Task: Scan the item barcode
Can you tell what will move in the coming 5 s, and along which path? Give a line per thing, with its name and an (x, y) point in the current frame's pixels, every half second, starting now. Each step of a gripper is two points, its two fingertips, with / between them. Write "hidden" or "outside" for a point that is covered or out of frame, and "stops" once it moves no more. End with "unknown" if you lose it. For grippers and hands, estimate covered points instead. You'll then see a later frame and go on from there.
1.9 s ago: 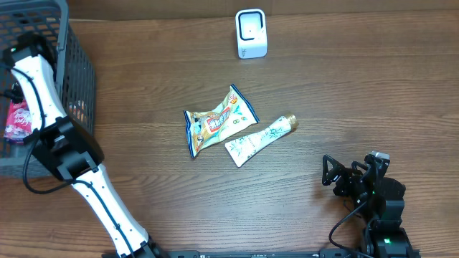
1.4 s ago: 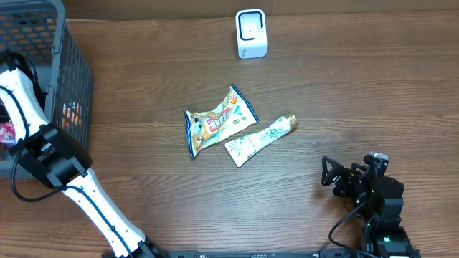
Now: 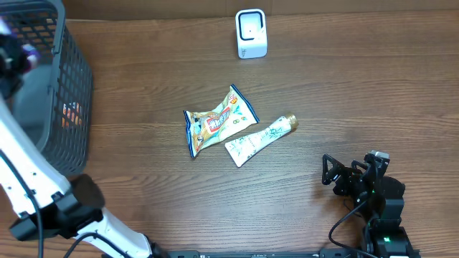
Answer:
pink and purple packet: (16, 49) (101, 49) (144, 71) (160, 108) (172, 138) stops
robot's left gripper: (23, 60)/(23, 58) (114, 61)/(116, 60) (137, 98)/(139, 97) (168, 146)/(169, 146) (153, 149)/(188, 142) (97, 90)/(140, 69) outside (1, 142)/outside (40, 141)/(36, 106) (50, 133)/(44, 100) (60, 122)/(54, 90)

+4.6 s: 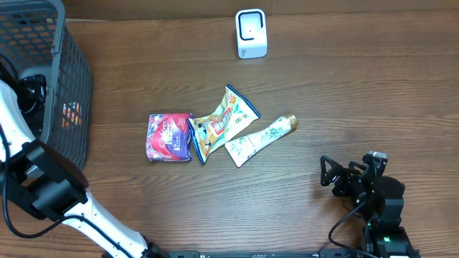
small orange packet: (71, 115) (72, 115) (72, 112) (58, 95) (42, 74) (52, 54) (102, 35) (152, 17) (211, 20) (255, 32) (254, 36)
robot's left gripper: (49, 129)/(43, 96) (68, 126)/(63, 95) (73, 124)/(69, 102) (77, 119)/(74, 104) (40, 93)/(36, 74) (37, 64)/(33, 41) (72, 38)/(66, 14) (147, 21)/outside (215, 31)/(218, 8) (252, 44)/(258, 22) (244, 47)/(252, 32)

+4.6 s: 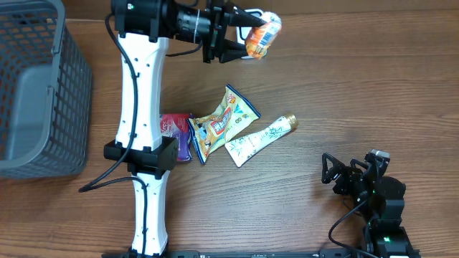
small orange packet: (263, 35) (251, 36) hidden hidden (237, 2) (237, 2) (238, 3) (244, 7) (250, 13) (249, 18) (247, 23)
robot's left gripper: (257, 46)/(263, 25) (239, 48)/(249, 35) (226, 13)/(243, 7) outside (226, 1)/outside (226, 4)/outside (231, 6)/(242, 3) (235, 11)/(245, 9) (247, 17)/(255, 15) (244, 15)/(253, 14) (249, 8)/(259, 7)

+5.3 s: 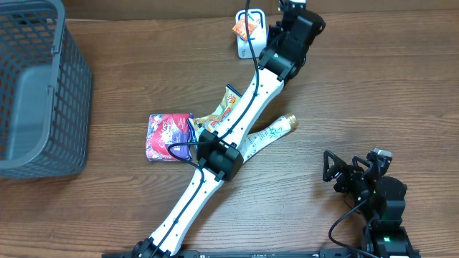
small orange packet: (246, 27) (246, 27) hidden hidden (246, 27) (248, 26) (252, 25) (261, 32) (279, 50) (294, 64) (294, 64)
robot's left gripper: (275, 24)/(282, 24) (211, 3)/(239, 0) (220, 15)/(246, 18) (221, 25)/(245, 28) (224, 24)/(246, 27) (228, 27)/(246, 29) (237, 29)/(238, 29) (240, 32)/(240, 32) (277, 59)/(277, 59) (266, 52)/(289, 60) (217, 5)/(259, 14)
robot's right gripper: (327, 153)/(354, 157) (327, 152)/(354, 157) (327, 152)/(354, 157) (327, 152)/(354, 157) (327, 152)/(354, 157) (327, 152)/(354, 157) (327, 152)/(354, 157) (327, 152)/(354, 157) (327, 153)/(354, 157) (322, 143)/(349, 139) (321, 102)/(350, 106)

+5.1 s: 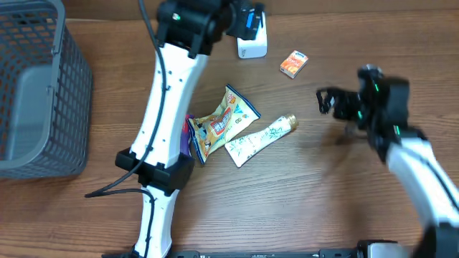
small orange packet: (294, 64) (294, 64) (293, 63) (290, 62) (284, 49) (282, 42) (282, 42) (290, 54) (304, 73) (317, 92) (326, 97)
robot's left gripper: (204, 6)/(247, 13) (167, 9)/(209, 9) (163, 13)/(205, 14) (160, 16)/(203, 16) (160, 19)/(202, 19) (158, 16)/(200, 14) (157, 16)/(200, 13) (152, 14)/(195, 12) (151, 15)/(194, 14) stops
robot's right gripper: (317, 90)/(346, 95) (295, 75)/(322, 74) (285, 78)/(309, 64) (286, 75)/(304, 60) (297, 65)/(299, 63) (292, 50)/(319, 40) (298, 23)/(298, 23) (275, 36)/(275, 36) (281, 47)/(281, 47) (297, 88)/(297, 88) (285, 86)/(315, 88)

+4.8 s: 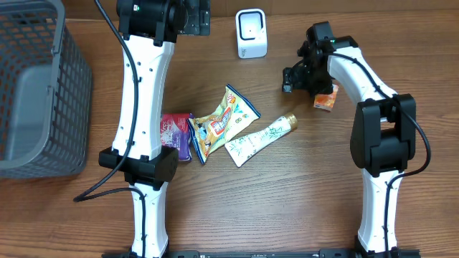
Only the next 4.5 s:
small orange packet: (326, 97) (326, 97) (326, 98) (323, 98) (346, 106) (406, 131) (457, 152) stops
robot's left gripper: (151, 17)/(194, 17) (152, 17)/(195, 17) (154, 18)/(197, 17) (154, 20)/(196, 19) (154, 20)/(196, 19) (154, 20)/(196, 19) (152, 7)/(196, 7) outside outside outside
robot's right gripper: (285, 90)/(313, 91) (295, 69)/(329, 71) (318, 91)/(349, 100) (309, 93)/(334, 101) (343, 107)/(347, 109) (453, 136)/outside outside (442, 66)/outside (307, 84)/(336, 102) (264, 119)/(292, 133)

